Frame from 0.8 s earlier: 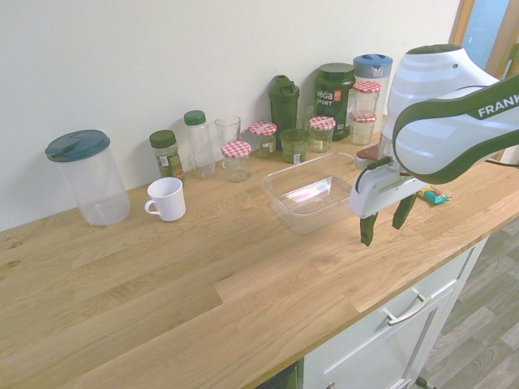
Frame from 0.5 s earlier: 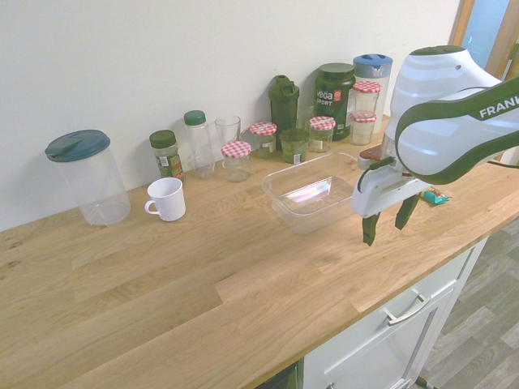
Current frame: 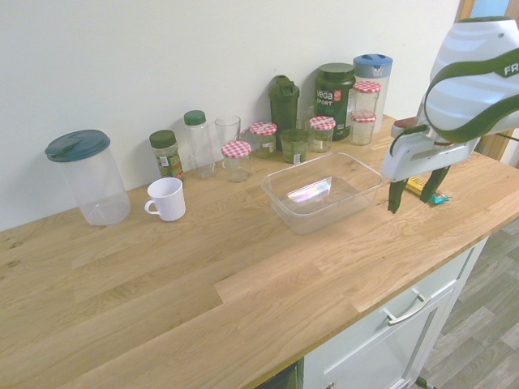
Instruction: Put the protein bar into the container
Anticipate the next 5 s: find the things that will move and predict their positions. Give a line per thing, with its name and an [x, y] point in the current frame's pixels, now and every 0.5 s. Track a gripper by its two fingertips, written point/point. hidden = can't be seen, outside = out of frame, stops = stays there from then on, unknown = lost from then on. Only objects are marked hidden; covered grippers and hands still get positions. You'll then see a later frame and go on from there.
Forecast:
yellow and teal protein bar: [423, 189] [423, 189] [423, 189] [423, 189] [423, 189] [423, 189] [422, 187] [405, 169] [387, 148] [375, 151] [365, 176]
robot gripper: [392, 212]/[424, 201] [416, 188]/[445, 180] [413, 186]/[440, 178] [411, 190]/[436, 181] [411, 194]/[432, 185] [413, 193]/[428, 186] [413, 191]/[427, 184] [396, 173]/[410, 166] [377, 152]/[391, 146] [365, 157]/[379, 150] [358, 160]/[374, 152]

